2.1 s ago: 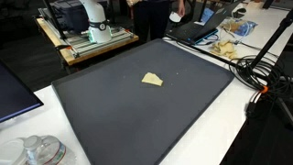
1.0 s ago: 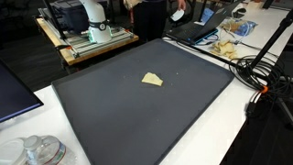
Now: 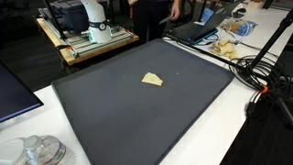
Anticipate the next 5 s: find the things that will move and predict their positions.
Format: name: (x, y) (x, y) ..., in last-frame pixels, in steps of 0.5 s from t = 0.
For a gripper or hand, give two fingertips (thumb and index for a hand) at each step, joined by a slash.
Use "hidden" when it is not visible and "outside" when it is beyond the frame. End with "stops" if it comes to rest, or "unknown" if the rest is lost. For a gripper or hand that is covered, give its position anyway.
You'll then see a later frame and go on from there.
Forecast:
white plastic dough scraper: (166, 20) (151, 9) (151, 6) (151, 3) (152, 1) (154, 1) (159, 0) hidden hidden (173, 1) (172, 12)
human hand: (171, 17)/(172, 20) (157, 12)/(158, 15) (157, 9)/(158, 11) (158, 6)/(159, 8) (159, 3)/(160, 5) (166, 6)/(168, 13) (174, 18)/(174, 21) (172, 13)/(172, 16) (168, 9)/(169, 12) outside outside
gripper: outside outside outside outside outside outside outside outside outside outside (165, 1)/(165, 1)

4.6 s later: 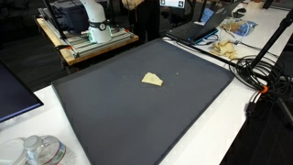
white plastic dough scraper: (173, 1) (172, 14) (172, 27) (162, 47) (159, 50) (159, 50) (160, 50) (162, 51) (167, 51) (173, 52) (176, 54)
gripper: outside (165, 3)/(166, 3) (165, 29)/(165, 29) (153, 50)/(154, 49) (154, 50)/(154, 50) (154, 50)/(154, 50) (154, 50)/(154, 50) (156, 51)/(157, 51) (160, 50)/(160, 50) (166, 52)/(166, 52) (171, 55)/(171, 55)

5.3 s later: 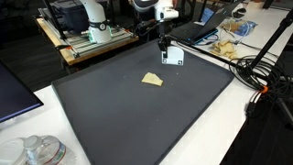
white plastic dough scraper: (173, 56) (165, 56) (160, 56) (157, 58) (153, 59) (150, 61) (159, 60) (165, 59) (174, 60) (180, 58) (176, 60)
gripper: (166, 58)/(166, 57) (158, 58)/(159, 58) (154, 58)/(155, 58) (154, 56)/(154, 56) (148, 60)/(149, 60) (144, 61)/(144, 60) (154, 59)/(155, 58) (157, 56)/(157, 56) (166, 56)/(167, 56) (173, 54)/(174, 54) (171, 56)/(172, 56)

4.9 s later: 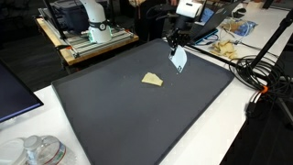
white plastic dough scraper: (178, 59) (160, 67) (157, 69) (156, 73) (155, 75) stops
human hand: (172, 4)/(173, 6) outside outside outside outside outside outside outside (169, 8)/(170, 11) (169, 8)/(170, 11) outside
gripper: (173, 55)/(173, 55) (157, 63)/(158, 62) (155, 65)/(155, 65) (153, 68)/(154, 68) (153, 71)/(154, 70) (153, 71)/(154, 71) (154, 71)/(154, 71) (153, 71)/(154, 71) stops

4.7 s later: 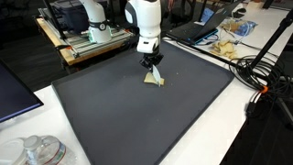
white plastic dough scraper: (156, 75) (157, 76) (158, 77) (159, 78) (159, 77) (158, 75) (156, 70) (159, 62) (166, 53) (170, 47) (174, 48)
gripper: (152, 72)/(152, 71) (152, 72)/(152, 71) (153, 74)/(154, 74) (154, 75)/(155, 75) (153, 74)/(154, 74) (152, 73)/(152, 73) (149, 69)/(150, 69) (151, 60)/(151, 59) (157, 50)/(157, 50) (162, 46)/(162, 46) (165, 46)/(166, 46)

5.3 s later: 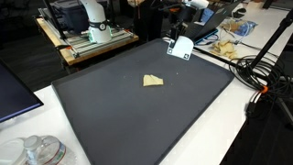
white plastic dough scraper: (180, 48) (180, 51) (179, 55) (177, 57) (175, 60) (174, 63) (173, 66) (170, 70) (167, 72) (156, 71) (144, 68)
gripper: (171, 48)/(172, 48) (176, 49)/(176, 49) (174, 53)/(174, 53) (169, 55)/(169, 55) (168, 57)/(168, 58) (166, 60)/(166, 60) (165, 63)/(165, 63) (162, 67)/(163, 67) (159, 70)/(159, 70) (151, 69)/(152, 69) (144, 69)/(144, 68)

